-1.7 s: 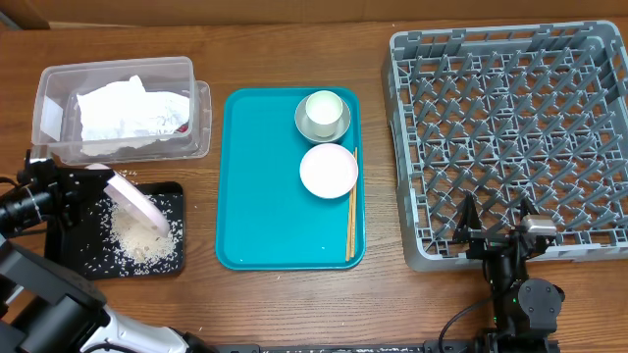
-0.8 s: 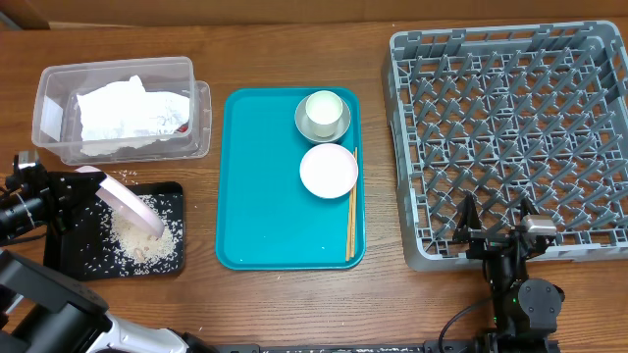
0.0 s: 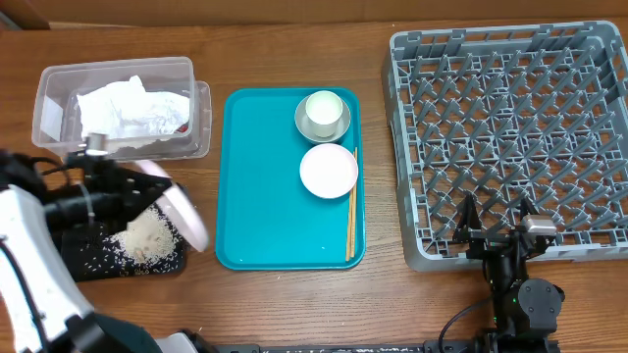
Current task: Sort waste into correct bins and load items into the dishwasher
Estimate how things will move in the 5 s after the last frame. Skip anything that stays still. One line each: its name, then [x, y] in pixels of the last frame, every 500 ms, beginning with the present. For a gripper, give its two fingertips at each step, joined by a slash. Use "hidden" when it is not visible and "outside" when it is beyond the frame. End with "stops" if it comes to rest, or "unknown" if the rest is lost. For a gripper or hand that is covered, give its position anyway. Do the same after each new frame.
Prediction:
large pale pink plate: [174, 204] [215, 200] [241, 196] [257, 198] [263, 203] stops
robot's left gripper: [175, 184]/[175, 184] [235, 181]/[235, 181] [288, 182]/[289, 182] [295, 194]/[295, 194] [290, 198]/[297, 198] [278, 171]/[281, 171] [201, 150]/[256, 138] [121, 175]/[169, 140] [83, 202]/[117, 155] stops

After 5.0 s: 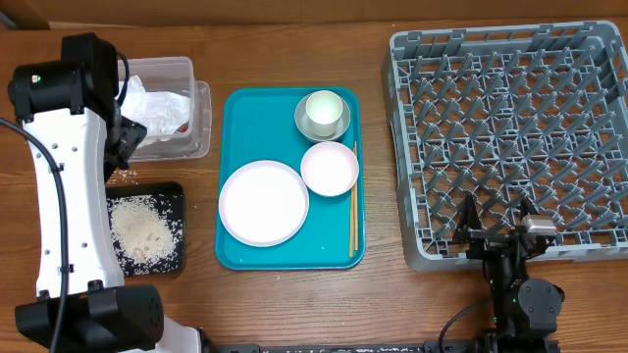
robot's right gripper: [469, 195]/[522, 198] [460, 195]/[518, 182] [423, 245]/[474, 200] [447, 256]/[502, 208] [472, 231]/[532, 185] [420, 176]/[450, 105] [384, 158]/[387, 110] [316, 124]/[347, 115] [301, 136]/[347, 129] [285, 143]/[328, 133] [284, 153]/[319, 147]

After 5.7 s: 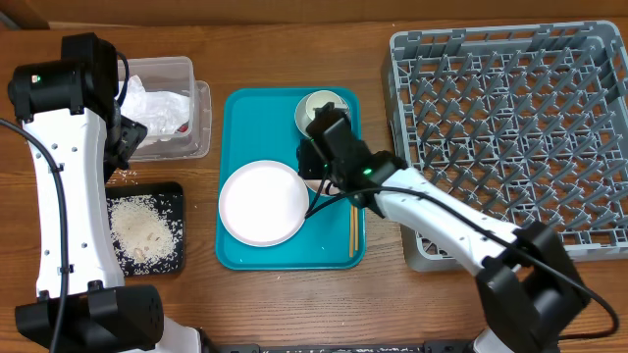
small pink bowl: [330, 169] [330, 169] [330, 169] [330, 169] [329, 168] [328, 168] hidden hidden hidden [461, 94] [476, 105]
robot's right gripper: [299, 154]/[321, 154] [293, 159]/[316, 159] [298, 159]/[317, 160] [288, 158]/[309, 158] [293, 160]/[309, 160] [301, 161]/[306, 161] [303, 157]/[304, 157] [302, 156]/[303, 156] [395, 78]/[396, 78] [471, 68]/[471, 68] [482, 85]/[482, 85]

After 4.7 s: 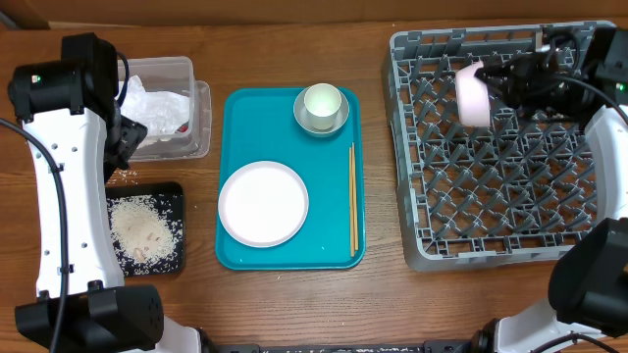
small pink bowl: [472, 95] [479, 112] [475, 112] [485, 124] [494, 144] [498, 160] stops
robot's right gripper: [475, 75]/[475, 75] [488, 90]/[488, 90] [486, 90]/[486, 90] [492, 94]/[492, 96] [519, 106]/[526, 121] [514, 98]/[526, 113] [464, 76]/[476, 86] [334, 82]/[357, 84] [308, 84]/[347, 82] [284, 83]/[320, 80] [292, 93]/[319, 90]

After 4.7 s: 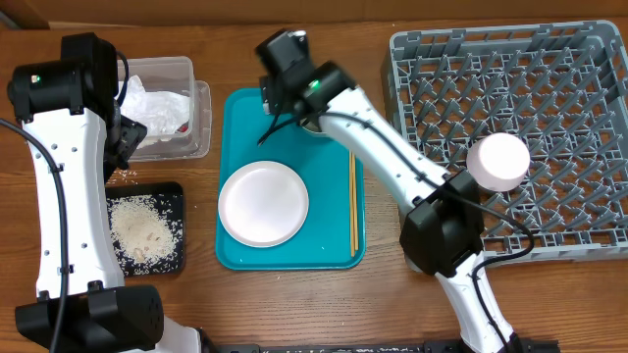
white cup: hidden hidden hidden hidden [365, 104] [412, 91] [437, 88] [450, 87] [457, 89] [460, 98] [468, 106]
robot's right gripper: [275, 94]/[308, 89] [300, 96]/[326, 93] [306, 100]/[317, 99] [311, 105]/[312, 105] [337, 96]/[338, 96] [430, 55]/[431, 55] [451, 74]/[451, 74] [491, 89]/[491, 89] [470, 78]/[470, 79] [478, 88]/[478, 88] [488, 95]/[490, 102]

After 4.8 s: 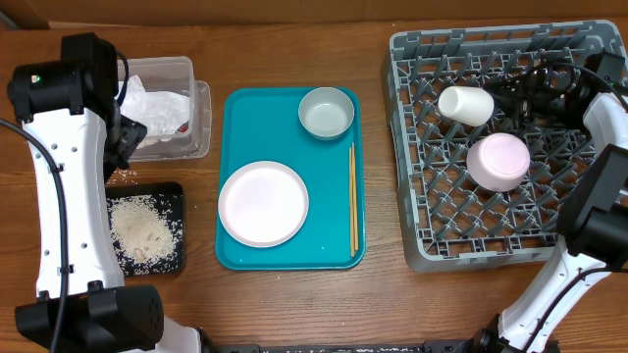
white cup: [466, 105] [471, 109] [476, 112] [477, 116] [477, 115] [477, 115] [477, 115] [477, 115] [477, 115] [477, 115] hidden
grey bowl: [326, 113] [326, 113] [326, 113] [326, 113] [326, 113] [326, 113] [326, 113] [326, 113] [326, 113] [327, 114] [402, 120]
robot's right gripper: [483, 90]/[483, 93] [506, 83]/[516, 101] [471, 72]/[486, 85] [477, 96]/[482, 100] [487, 108]/[489, 109] [411, 46]/[448, 66] [293, 87]/[337, 84] [280, 114]/[317, 103] [296, 126]/[314, 121] [304, 119]/[305, 119] [326, 98]/[326, 98]

